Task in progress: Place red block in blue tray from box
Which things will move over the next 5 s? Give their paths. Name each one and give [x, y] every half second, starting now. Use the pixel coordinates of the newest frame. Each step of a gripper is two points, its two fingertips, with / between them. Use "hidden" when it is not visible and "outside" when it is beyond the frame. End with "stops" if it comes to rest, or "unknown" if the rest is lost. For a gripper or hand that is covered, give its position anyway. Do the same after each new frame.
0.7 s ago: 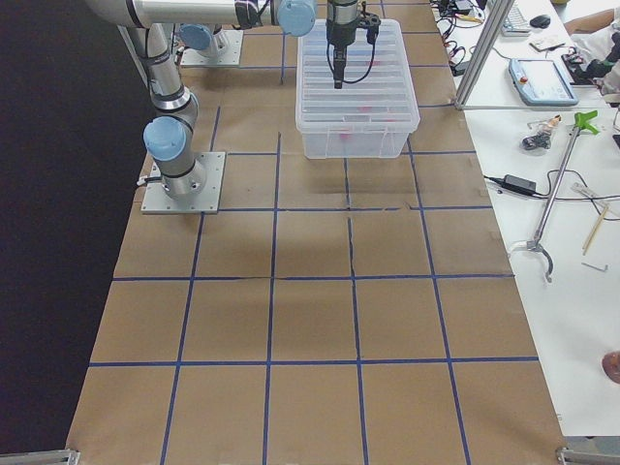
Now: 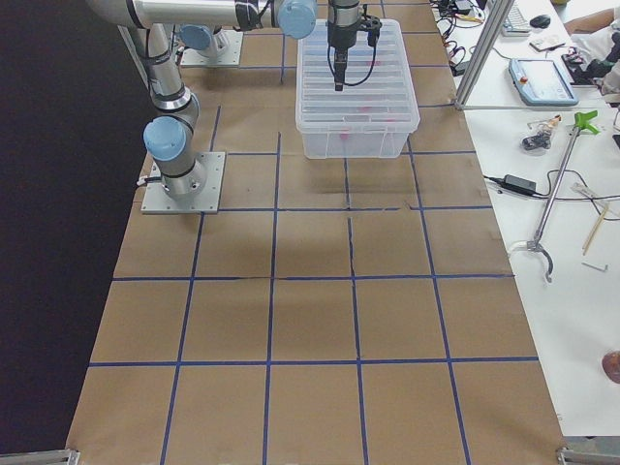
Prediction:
clear plastic box lid: [355, 73] [355, 73] [355, 73] [355, 73] [355, 73] [356, 78] [357, 92] [358, 107] [358, 119] stops
robot's left gripper: outside outside outside outside outside outside outside outside outside [342, 9]/[320, 11] [346, 43]/[324, 43]
robot's right gripper: [340, 71]/[339, 90] [347, 92]/[346, 111] [350, 119]/[349, 139] [349, 119]/[348, 139] [347, 122]/[347, 142] [346, 136]/[349, 156] [346, 158]/[348, 180] [340, 181]/[342, 204] [340, 165]/[340, 188] [340, 104]/[336, 124] [345, 59]/[339, 80]

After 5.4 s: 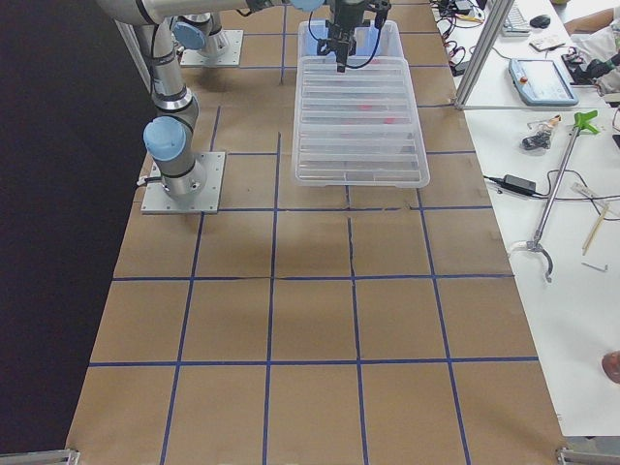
clear plastic box lid: [358, 119] [358, 119] [358, 119] [358, 119] [358, 119] [358, 119] [358, 119] [358, 115] [358, 108] [358, 101] [358, 83]
robot's left gripper: [345, 64]/[324, 65] [344, 75]/[325, 75] [339, 77]/[332, 77] [346, 60]/[338, 61] [350, 15]/[341, 16] outside [344, 21]/[336, 21] [341, 37]/[334, 37] [346, 33]/[330, 32] [344, 7]/[324, 7] outside
robot's right gripper: [346, 52]/[341, 71] [345, 53]/[340, 72] [344, 53]/[340, 72] [344, 54]/[340, 73] [346, 58]/[342, 77] [350, 91]/[350, 111] [346, 169]/[347, 194] [339, 204]/[340, 230] [342, 188]/[343, 213] [343, 169]/[344, 194] [344, 145]/[345, 168]

